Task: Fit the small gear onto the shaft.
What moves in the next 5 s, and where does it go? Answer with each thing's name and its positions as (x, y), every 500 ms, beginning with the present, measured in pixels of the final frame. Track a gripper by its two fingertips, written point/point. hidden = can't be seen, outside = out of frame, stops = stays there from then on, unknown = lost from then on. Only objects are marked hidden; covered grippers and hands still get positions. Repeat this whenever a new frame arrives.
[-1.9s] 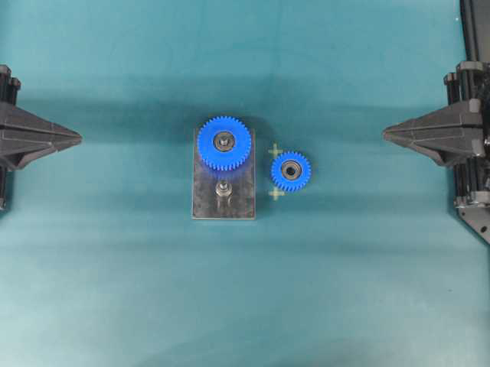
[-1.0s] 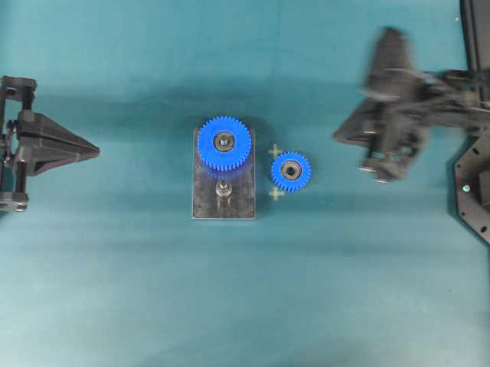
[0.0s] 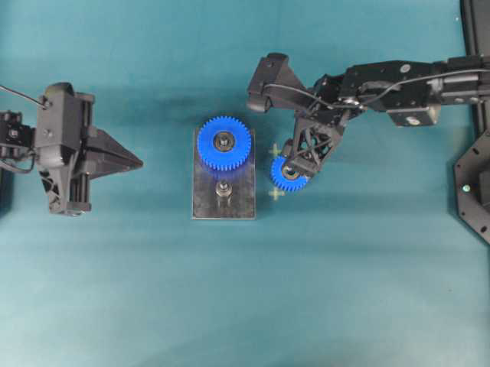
small blue gear: (291, 171) (291, 171) (291, 171) (291, 171) (291, 171) (291, 171) (292, 172) (271, 173) (235, 181) (223, 185) (223, 186)
right gripper: (292, 148)/(289, 175) (295, 151)/(290, 178) (296, 153)/(289, 180) (296, 154)/(287, 182) (296, 154)/(286, 183) (296, 155)/(286, 183) (297, 156)/(287, 185) (276, 158)/(266, 186) (241, 166)/(229, 194) (229, 170)/(219, 199) (229, 171)/(218, 200)

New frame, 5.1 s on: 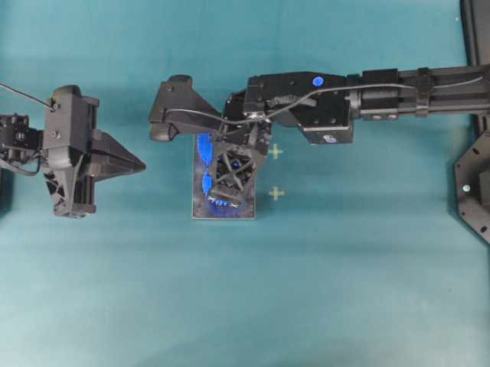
right gripper: (229, 171)/(218, 200) (227, 170)/(216, 198) (224, 168)/(213, 196) (221, 172)/(210, 199) (234, 182)/(225, 210) (226, 177)/(215, 204) (223, 175)/(209, 200) (237, 184)/(223, 209) (243, 193)/(228, 219) (227, 196)/(213, 224) (219, 180)/(206, 206)

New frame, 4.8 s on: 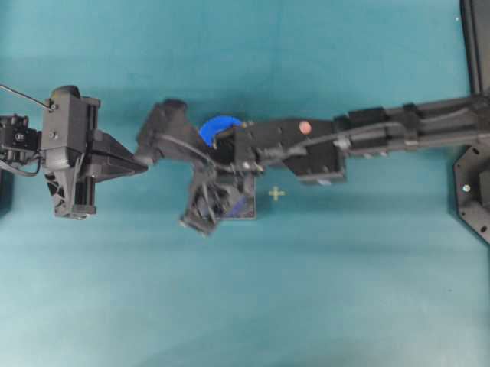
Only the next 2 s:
right gripper: (213, 192)/(199, 220) (228, 161)/(216, 184) (251, 165)/(248, 192) (274, 169)/(280, 200) (289, 171)/(299, 205)

